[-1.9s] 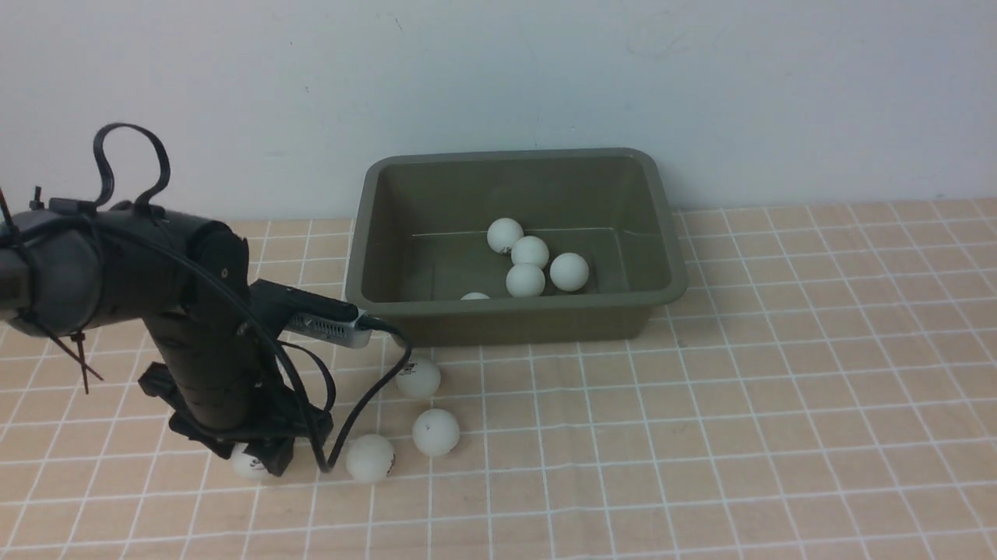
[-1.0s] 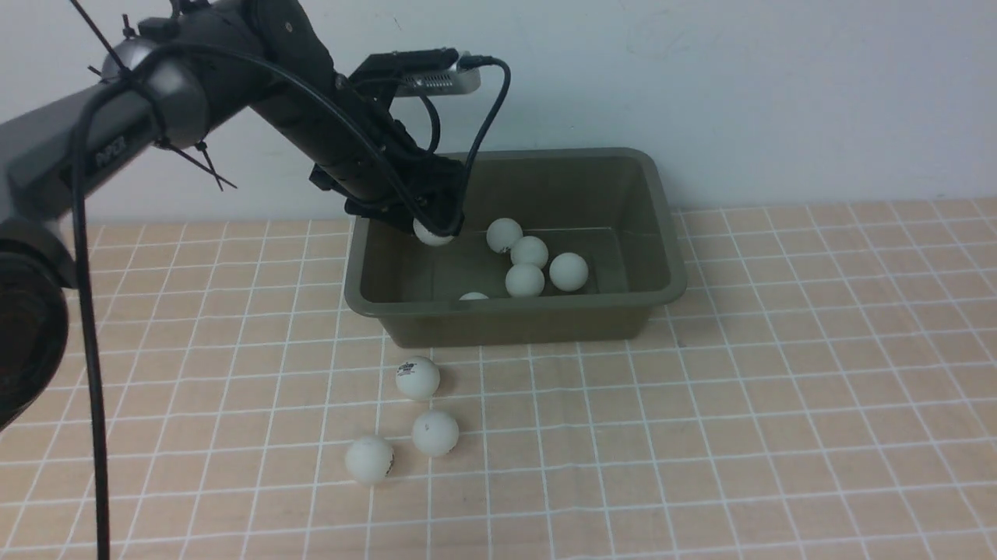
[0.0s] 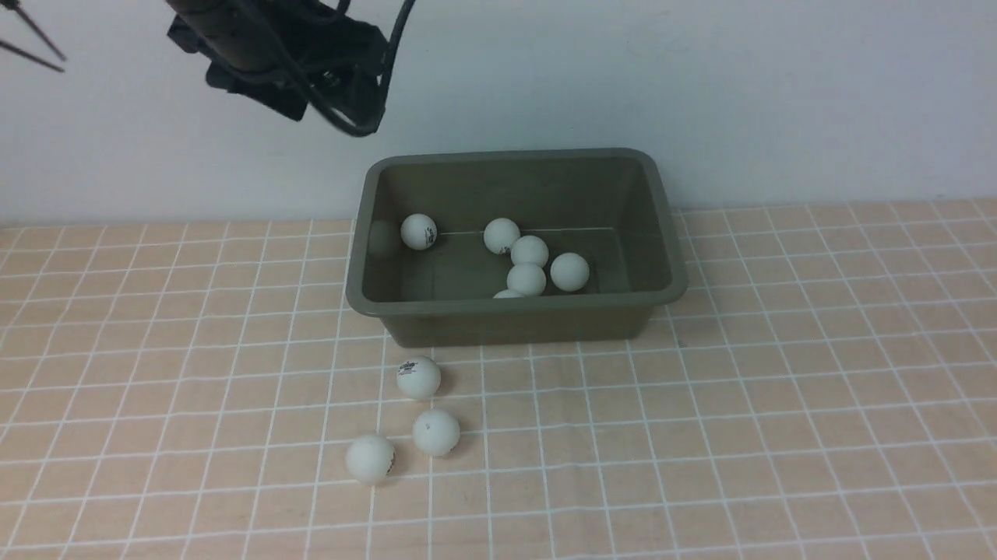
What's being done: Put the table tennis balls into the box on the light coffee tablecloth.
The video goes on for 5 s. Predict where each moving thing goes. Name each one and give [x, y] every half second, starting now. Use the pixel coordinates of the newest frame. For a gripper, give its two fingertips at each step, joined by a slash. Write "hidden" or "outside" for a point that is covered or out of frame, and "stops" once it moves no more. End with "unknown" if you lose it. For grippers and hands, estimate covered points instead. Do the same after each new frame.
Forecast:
white table tennis ball: [369, 459] [369, 459] [369, 459] [369, 459] [369, 459] [343, 412] [404, 309] [440, 254] [414, 269] [412, 291] [411, 305]
robot's left gripper: [305, 108]/[370, 119] [258, 374]/[322, 390] [329, 417]/[384, 430] [356, 436]/[403, 455] [346, 451]/[392, 471] [327, 405]/[362, 424] [397, 178]/[434, 194] [433, 247]/[471, 261] [424, 203]/[482, 217] [422, 31]/[486, 39] [341, 303]/[400, 327]

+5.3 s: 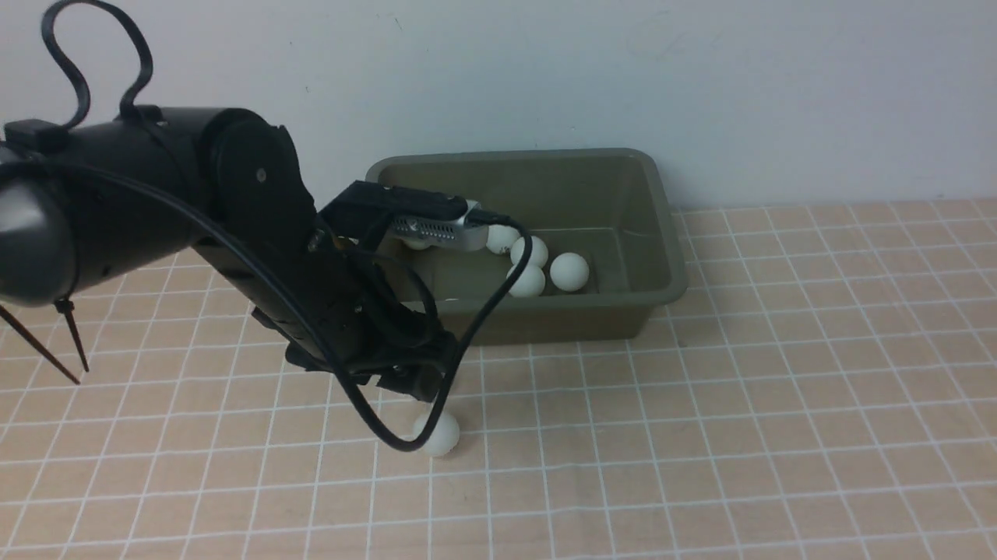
white table tennis ball: [435, 432] [435, 432] [435, 432] [431, 436] [423, 420] [444, 273] [459, 197] [466, 226] [470, 235] stops
robot's left gripper: [373, 374]/[430, 391] [412, 406]/[468, 411] [415, 418]/[470, 422] [416, 436]/[468, 439] [396, 446]/[438, 459] [424, 194]/[464, 213] [442, 215]/[480, 227] [423, 225]/[488, 245] [332, 166]/[392, 187] [306, 382]/[360, 384] [382, 369]/[437, 374]

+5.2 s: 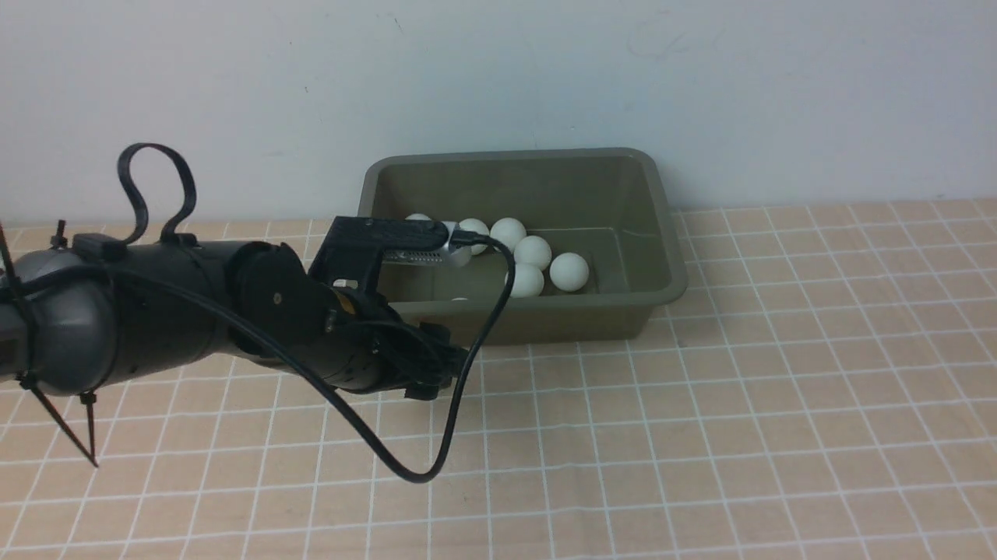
white table tennis ball with logo: hidden hidden hidden hidden hidden hidden hidden hidden [416, 261] [421, 274] [418, 289]
robot's left gripper: [392, 368]/[452, 376] [399, 369]/[457, 380] [403, 367]/[460, 378] [406, 378]/[461, 389] [414, 385]/[452, 393] [383, 367]/[425, 382] [442, 203]/[481, 217] [443, 233]/[480, 242] [429, 245]/[485, 257] [390, 44]/[394, 45] [259, 98]/[259, 98]

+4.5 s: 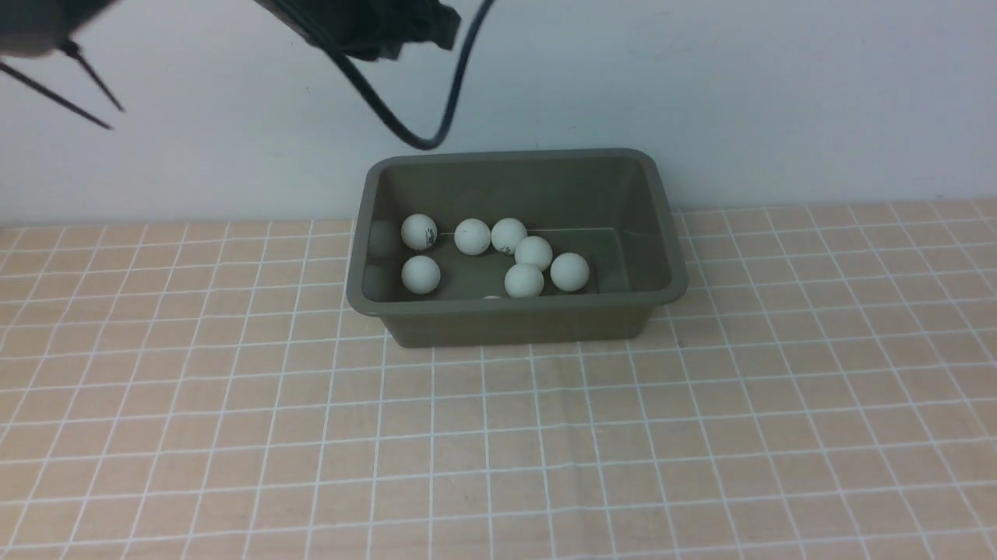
robot's left gripper: [390, 44]/[394, 45] [259, 98]/[259, 98] [262, 352]/[262, 352] [231, 402]/[231, 402] [173, 387]/[173, 387] [132, 439]/[132, 439] [130, 438]/[130, 438] [73, 423]/[73, 423] outside [0, 525]/[0, 525] [0, 525]/[0, 525]

